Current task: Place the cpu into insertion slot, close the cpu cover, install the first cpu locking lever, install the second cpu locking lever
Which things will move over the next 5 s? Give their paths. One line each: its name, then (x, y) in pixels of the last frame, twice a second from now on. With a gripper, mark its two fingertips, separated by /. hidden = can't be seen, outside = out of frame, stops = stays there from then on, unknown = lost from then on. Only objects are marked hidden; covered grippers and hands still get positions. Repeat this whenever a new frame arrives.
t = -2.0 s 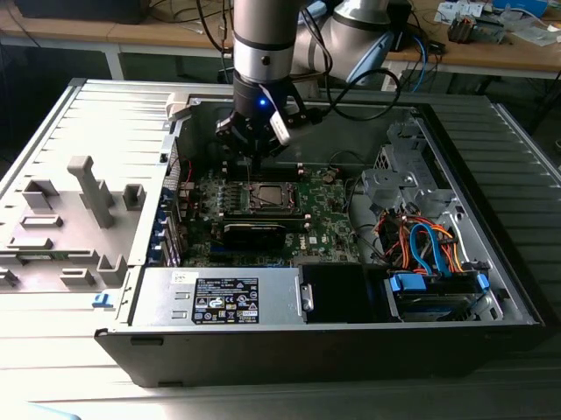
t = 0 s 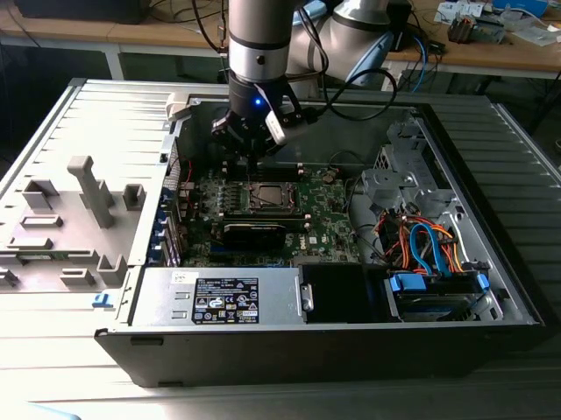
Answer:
gripper: (252, 172)/(252, 172) (252, 171)/(251, 171) (249, 171)/(249, 171) (243, 169)/(243, 169) (241, 167)/(241, 167) (240, 165)/(240, 165) (239, 164)/(239, 164) (239, 162)/(239, 162) (239, 159)/(239, 159) stops

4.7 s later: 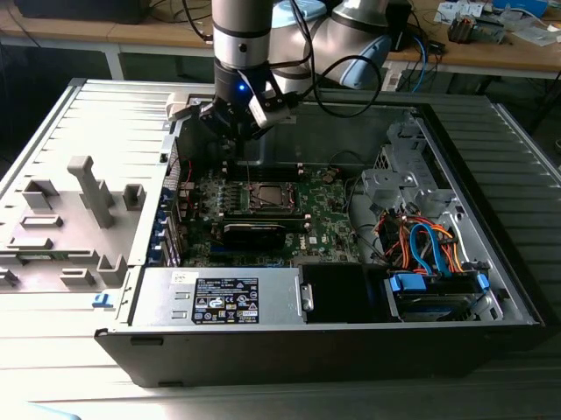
metal cpu locking lever: (248, 173) (248, 173) (248, 173) (249, 172) (249, 172) (251, 173) (259, 173) (266, 174) stops
gripper: (239, 155)/(239, 155) (239, 155)/(239, 155) (242, 155)/(241, 155) (244, 155)/(243, 155) (244, 156)/(244, 156) (246, 156)/(246, 156) (247, 156)/(247, 156) (249, 157)/(249, 157) (250, 159)/(249, 159) stops

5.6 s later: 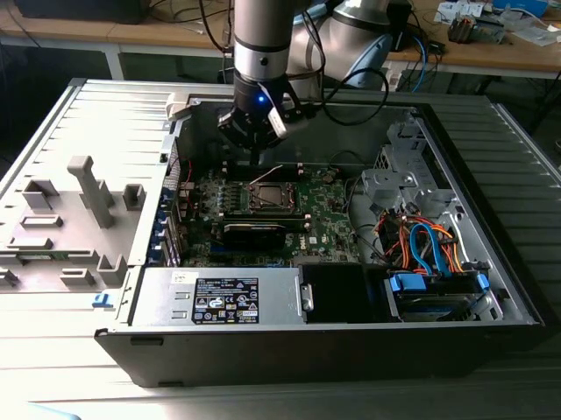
gripper: (254, 163)/(254, 163) (255, 164)/(255, 164) (257, 166)/(257, 166) (259, 167)/(258, 167) (259, 168)/(259, 168) (260, 170)/(259, 170) (260, 171)/(260, 171) (260, 172)/(260, 172) (260, 173)/(260, 173) stops

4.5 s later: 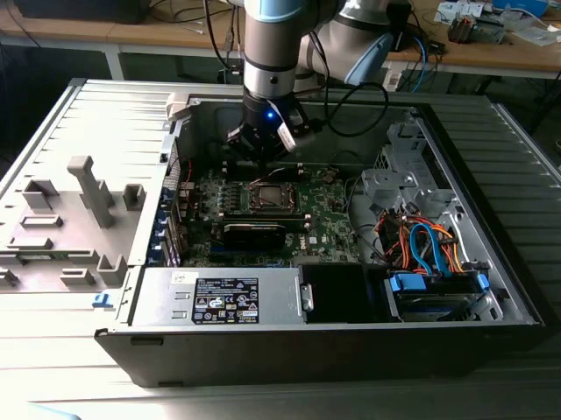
gripper: (261, 175)/(260, 175) (263, 176)/(263, 176) (266, 178)/(266, 178) (268, 178)/(268, 178) (269, 179)/(269, 179) (270, 179)/(269, 179) (271, 180)/(271, 180) (272, 180)/(272, 180) stops

